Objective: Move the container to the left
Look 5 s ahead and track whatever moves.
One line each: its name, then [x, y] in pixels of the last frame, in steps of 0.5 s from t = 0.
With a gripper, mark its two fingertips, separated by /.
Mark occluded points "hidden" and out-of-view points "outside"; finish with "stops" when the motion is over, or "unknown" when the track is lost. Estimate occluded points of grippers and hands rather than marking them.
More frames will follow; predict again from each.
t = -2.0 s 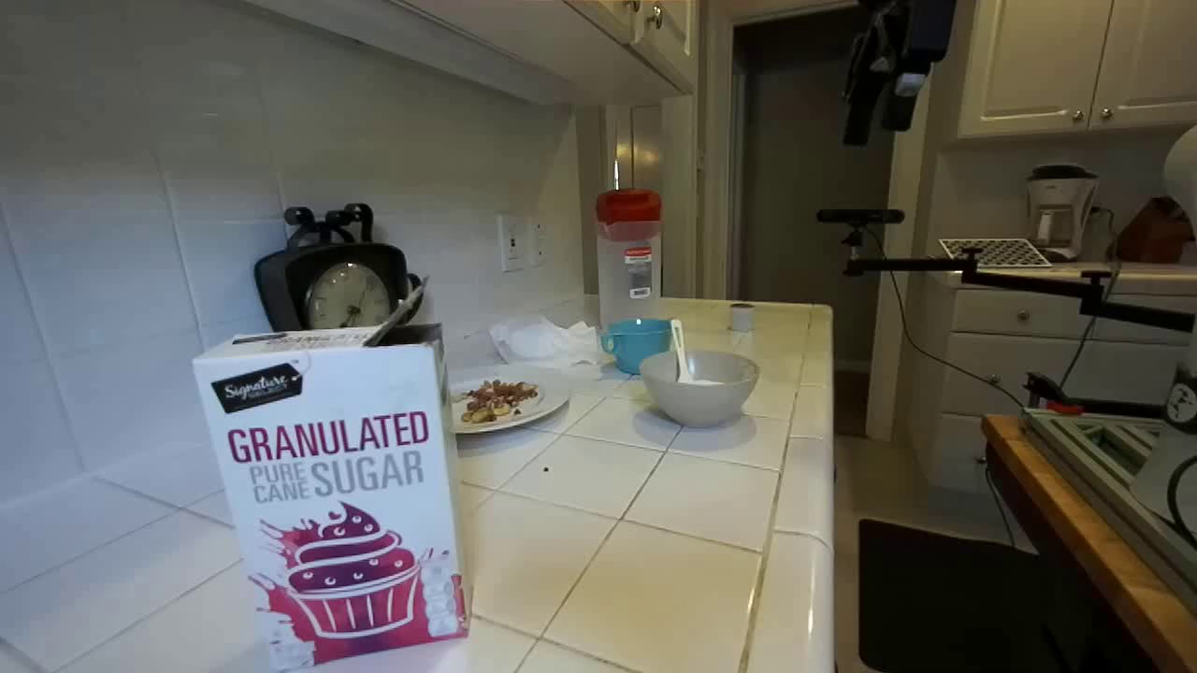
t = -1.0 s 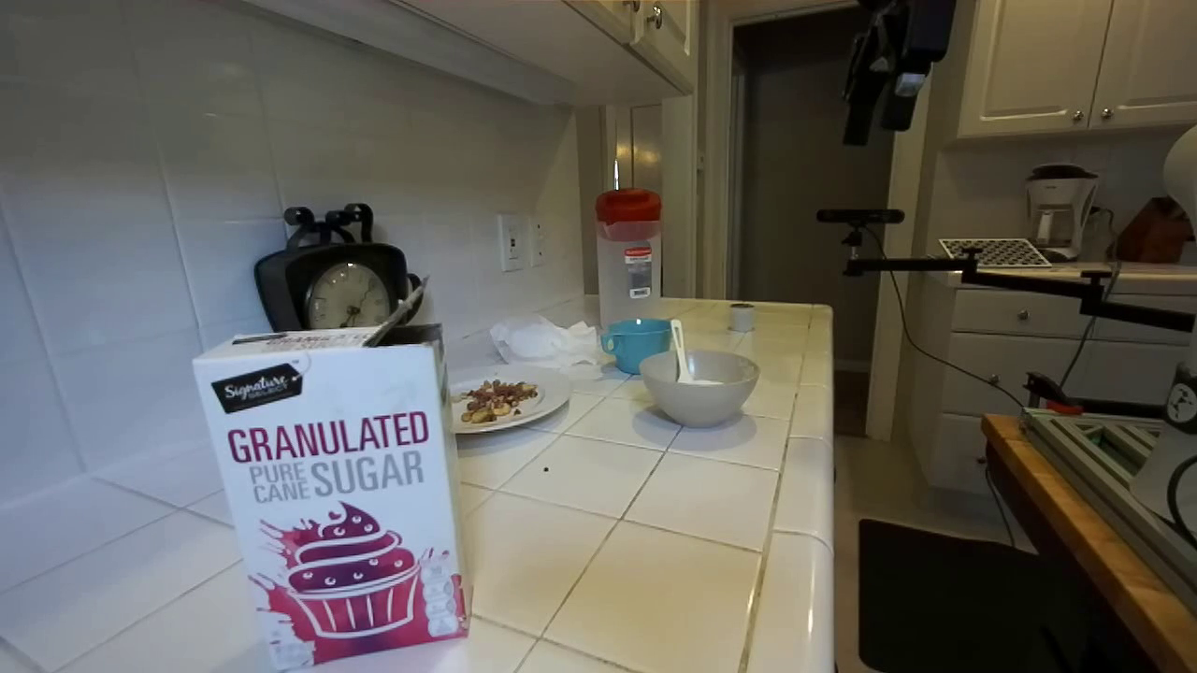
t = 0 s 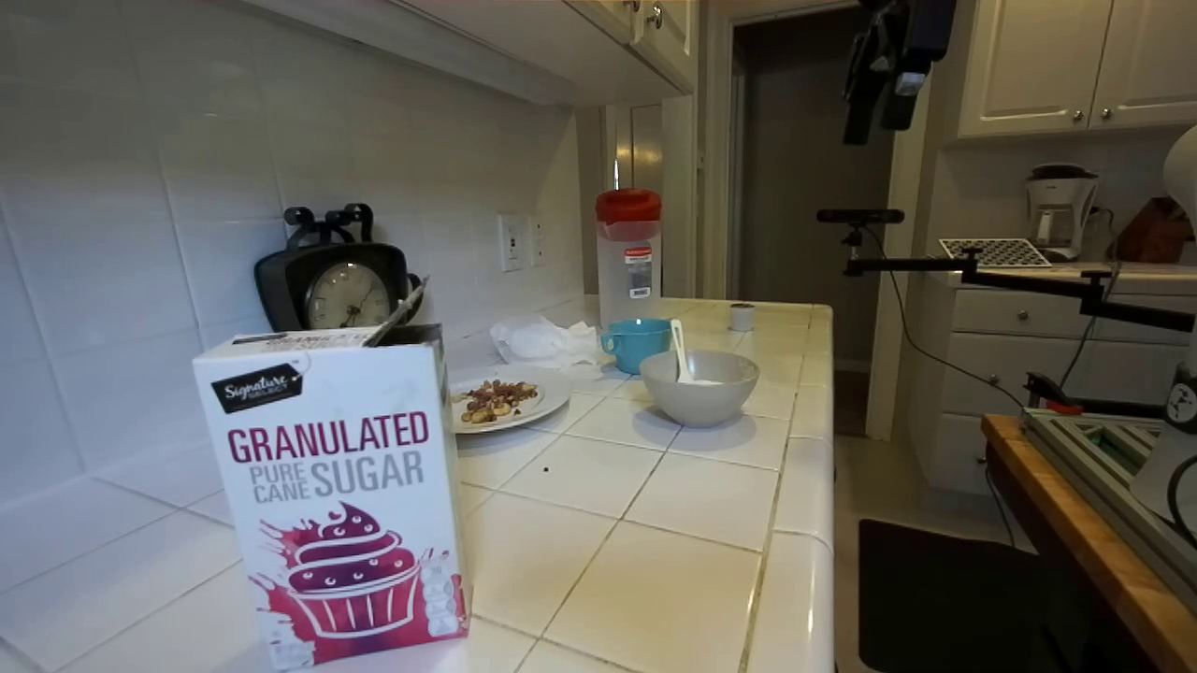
gripper: [853, 144]/[890, 131] [853, 144]/[890, 131] [858, 144]/[886, 129] [864, 150]/[852, 131] [856, 167]/[813, 151] [832, 175]/[776, 157] [832, 180]/[777, 164] [823, 184]/[769, 166] [765, 202]/[724, 178] [719, 219]/[685, 195] [672, 235]/[641, 212]

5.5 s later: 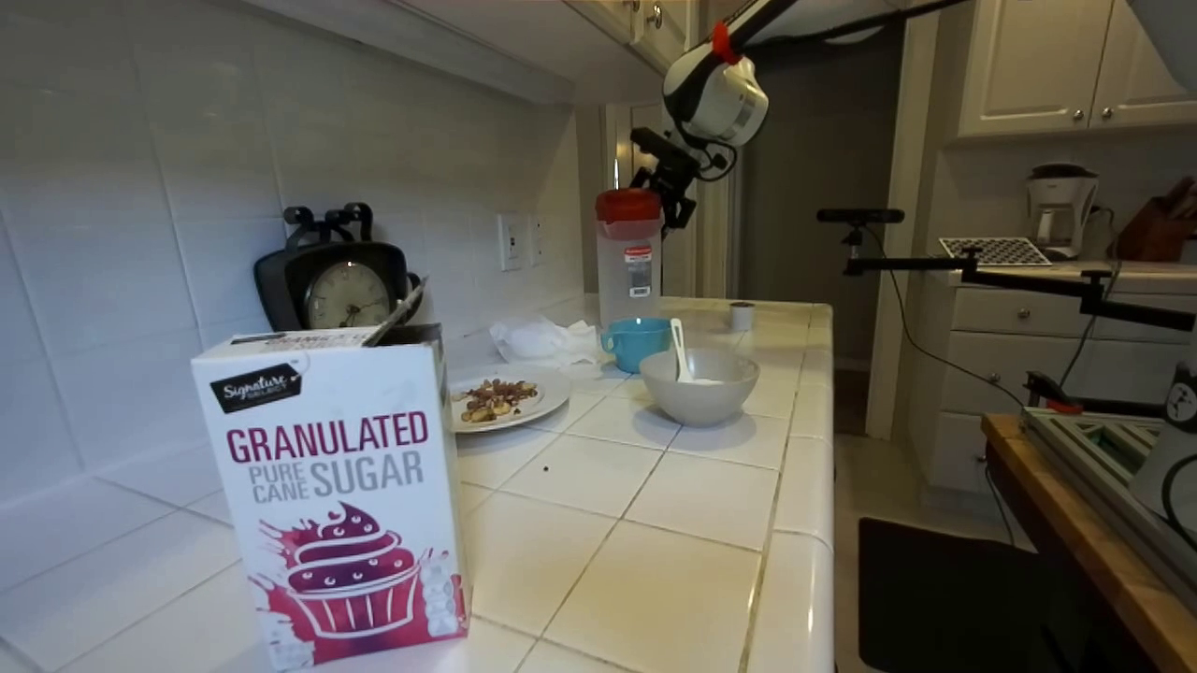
translucent pitcher with red lid: [628, 264] [616, 257] [610, 254] [612, 234] [641, 217] [638, 201] [638, 180] [645, 187] [684, 214] [698, 226] [699, 233]
gripper: [657, 240]/[630, 219] [643, 238]/[630, 228] [642, 238]/[630, 229] [645, 219]/[633, 212] [676, 208]/[662, 204] [672, 185]/[660, 180] [673, 170]/[661, 164] [672, 178]/[660, 173] [709, 208]/[694, 204] [727, 214]/[710, 210] [724, 220]/[707, 217]

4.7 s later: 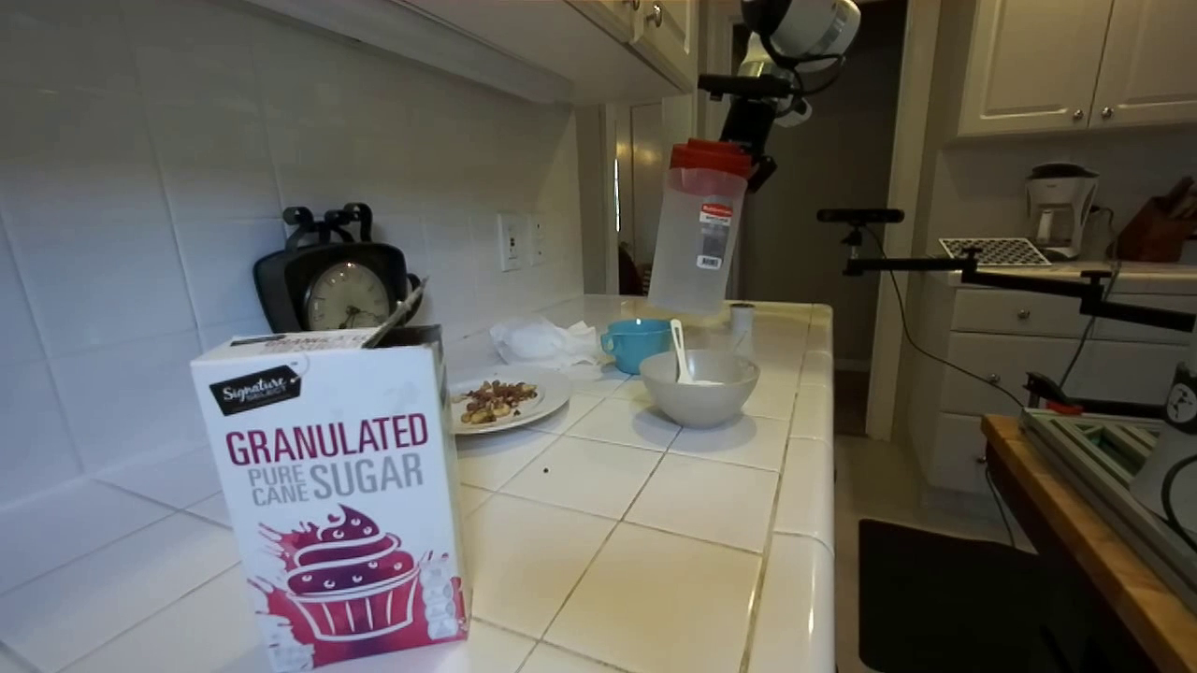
translucent pitcher with red lid: [698, 228] [704, 236] [725, 239] [734, 237] [732, 233] [692, 212] [652, 191] [627, 180] [621, 182] [634, 191] [686, 213]
gripper: [727, 215]/[710, 211] [724, 220]/[705, 216] [742, 213]/[721, 211] [739, 204]/[717, 202] [741, 204]/[718, 202] [722, 186]/[700, 182] [664, 141]/[641, 134] [625, 136]/[601, 128] [603, 130]/[576, 120] [616, 131]/[588, 119] [651, 156]/[624, 146]

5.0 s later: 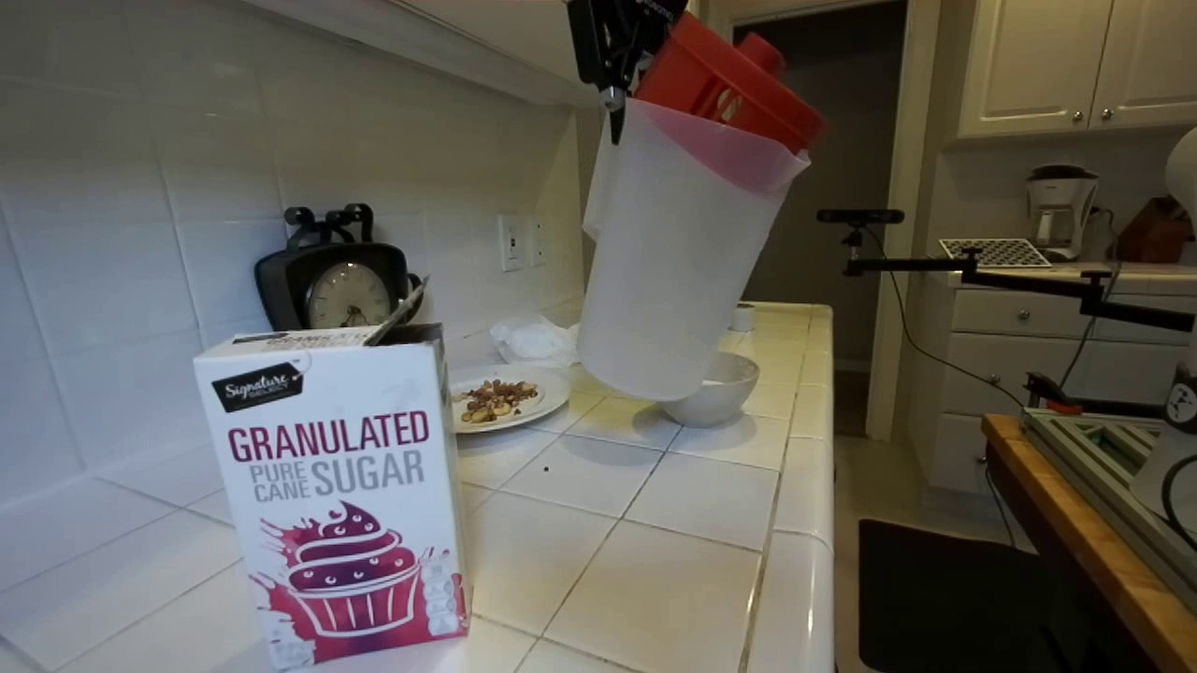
translucent pitcher with red lid: [686, 213] [716, 252] [711, 293] [706, 306] [711, 325] [698, 340] stops
gripper: [651, 156]/[624, 146] [664, 192]/[637, 180] [661, 231]/[633, 223] [659, 242]/[629, 236] [666, 258]/[634, 255] [654, 276]/[623, 274] [651, 276]/[618, 275] [651, 276]/[619, 275] [652, 278]/[620, 277] [670, 270]/[596, 267] [673, 261]/[590, 258]

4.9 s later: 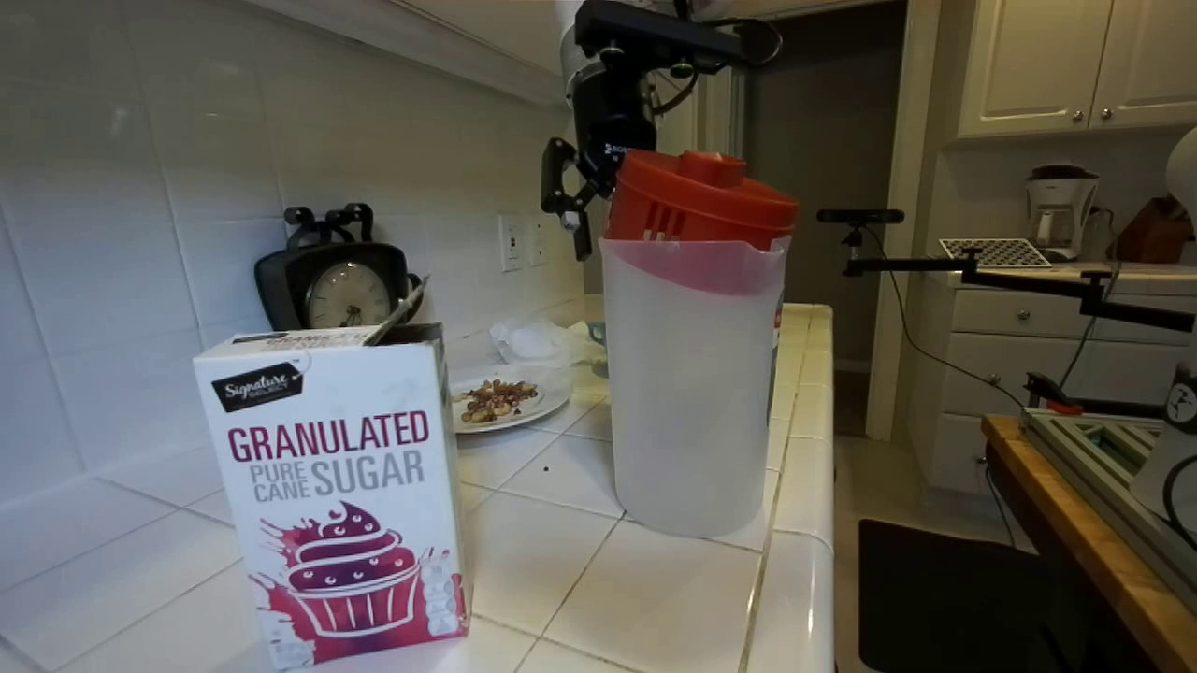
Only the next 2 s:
gripper: [674, 262]/[589, 259] [667, 254]/[588, 251] [672, 228]/[599, 224] [702, 197]/[639, 191] [740, 176]/[698, 172]

